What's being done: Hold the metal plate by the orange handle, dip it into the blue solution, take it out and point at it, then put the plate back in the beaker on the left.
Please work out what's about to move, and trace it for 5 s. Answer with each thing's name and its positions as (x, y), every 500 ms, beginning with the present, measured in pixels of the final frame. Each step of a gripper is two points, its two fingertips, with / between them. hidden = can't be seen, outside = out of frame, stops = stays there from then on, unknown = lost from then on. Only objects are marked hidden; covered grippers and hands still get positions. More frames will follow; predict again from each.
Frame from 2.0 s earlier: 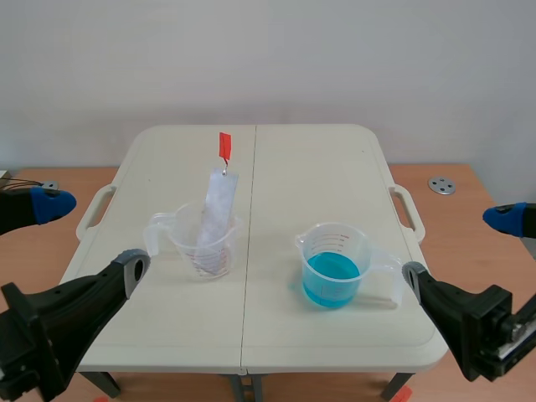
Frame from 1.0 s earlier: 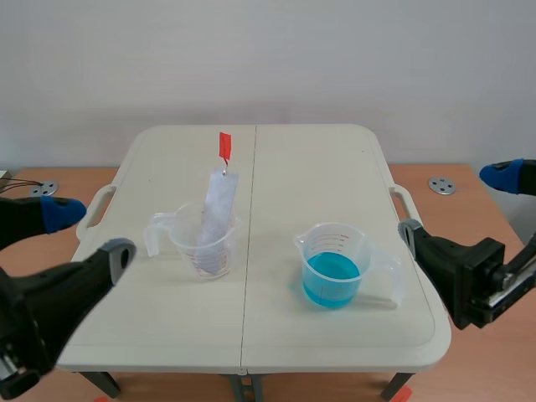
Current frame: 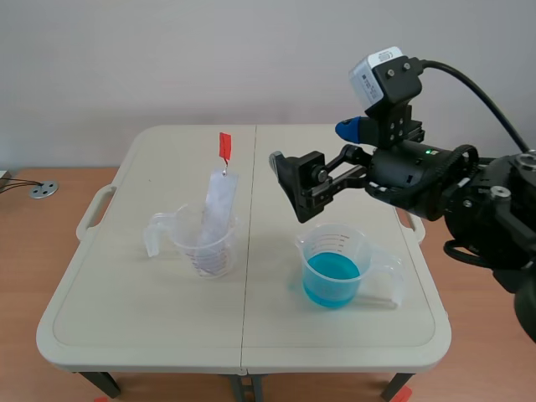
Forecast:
metal plate with orange handle: (217, 214) (217, 214) (217, 214) (217, 214) (212, 214) (201, 215) (190, 217) (192, 182) (197, 137) (229, 121) (281, 124)
robot's right gripper: (280, 157)/(341, 132) (219, 164)/(276, 141) (182, 157)/(240, 138) (192, 152)/(226, 141) (207, 147)/(212, 146) (183, 145)/(184, 144) (164, 156)/(166, 156) (163, 110)/(165, 109) (174, 54)/(176, 53) outside outside

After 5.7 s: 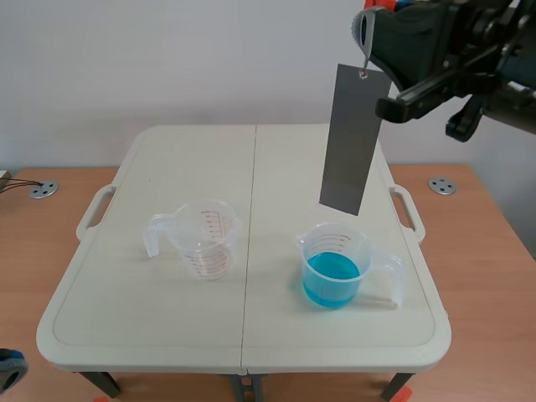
metal plate with orange handle: (353, 128) (373, 138) (388, 145) (385, 146) (383, 147) (381, 147) (381, 147) (382, 151) (383, 154) (379, 165) (366, 189)
robot's left gripper: (17, 364)/(17, 364) (77, 280)/(77, 280) (158, 204)/(158, 204) (233, 201)/(233, 201) (288, 205)/(288, 205) (292, 209)/(292, 209) (292, 209)/(292, 209) (199, 214)/(199, 214) (67, 297)/(67, 297) outside outside
robot's right gripper: (362, 23)/(365, 23) (386, 47)/(388, 46) (399, 47)/(402, 46) (399, 47)/(402, 46) (399, 47)/(402, 46) (399, 47)/(402, 46) (399, 47)/(402, 46) (399, 47)/(402, 46) (401, 42)/(403, 42) (387, 79)/(389, 78) (363, 117)/(365, 116)

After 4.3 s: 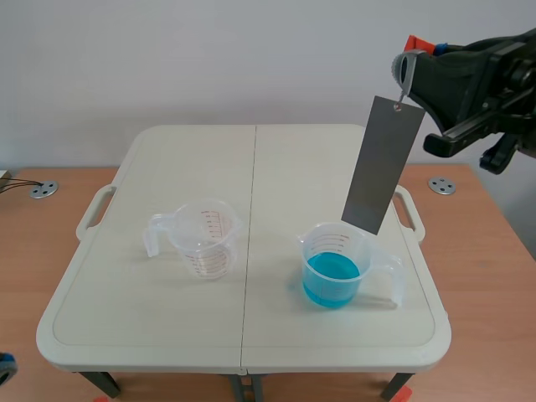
metal plate with orange handle: (384, 156) (371, 180) (358, 204) (346, 228) (349, 232) (350, 234) (350, 234) (350, 233) (350, 233) (350, 232) (346, 221)
robot's left gripper: (11, 360)/(11, 360) outside outside stops
robot's right gripper: (403, 64)/(405, 63) (373, 96)/(375, 96) (358, 140)/(359, 139) (353, 171)/(354, 170) (353, 186)/(355, 185) (354, 189)/(355, 188) (354, 189)/(355, 188) (354, 186)/(355, 186) (354, 186)/(355, 186) (354, 185)/(355, 184) (349, 164)/(351, 163)

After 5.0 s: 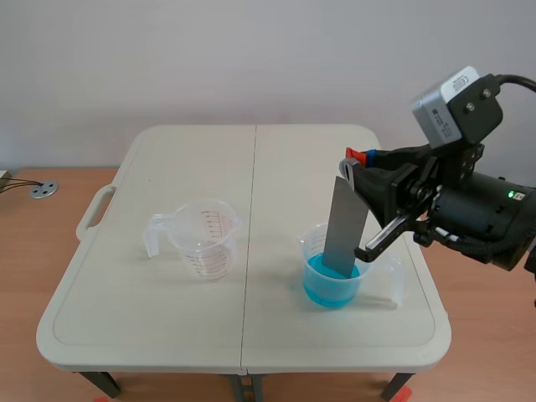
metal plate with orange handle: (346, 221) (342, 197) (337, 170) (338, 159) (338, 148) (339, 140) stops
robot's left gripper: outside (0, 393)/(0, 393) (17, 346)/(17, 346) (70, 242)/(70, 242) (184, 197)/(184, 197) (234, 203)/(234, 203) (246, 201)/(246, 201) (272, 224)/(272, 224) (272, 218)/(272, 218) (267, 220)/(267, 220) (162, 230)/(162, 230)
robot's right gripper: (349, 164)/(351, 163) (344, 132)/(346, 130) (341, 95)/(343, 94) (349, 52)/(351, 50) (344, 36)/(346, 35) (343, 42)/(346, 40) stops

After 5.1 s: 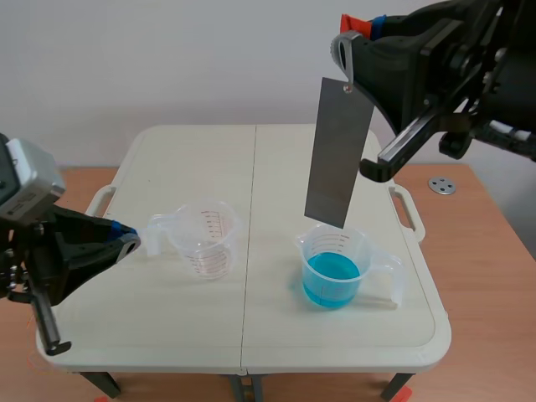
metal plate with orange handle: (338, 143) (335, 141) (328, 126) (302, 107) (266, 108) (229, 119) (200, 126) (182, 138) (181, 159) (191, 184) (198, 214)
robot's left gripper: (133, 238)/(133, 238) (1, 328)/(1, 328) outside outside stops
robot's right gripper: (344, 46)/(346, 44) (343, 41)/(345, 40) (344, 12)/(346, 10) (298, 4)/(300, 3) outside (213, 27)/(215, 26) (181, 42)/(182, 41) (157, 61)/(159, 60) (157, 63)/(159, 62) (162, 116)/(163, 115) (172, 156)/(174, 155)

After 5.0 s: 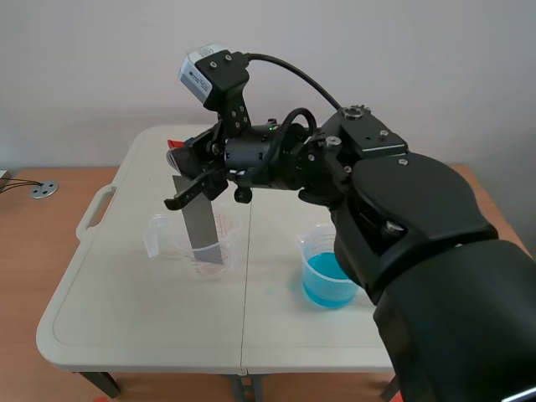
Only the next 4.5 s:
metal plate with orange handle: (198, 214) (200, 221) (210, 217) (214, 214) stops
robot's left gripper: outside outside outside outside outside/(31, 296) (71, 176)/(134, 244) (91, 183)/(153, 250) (90, 177)/(153, 242) stops
robot's right gripper: (172, 156)/(174, 155) (177, 167)/(179, 166) (159, 183)/(215, 146) (172, 160)/(232, 133) (260, 146)/(327, 110) (340, 212)/(404, 165) (351, 231)/(414, 182) stops

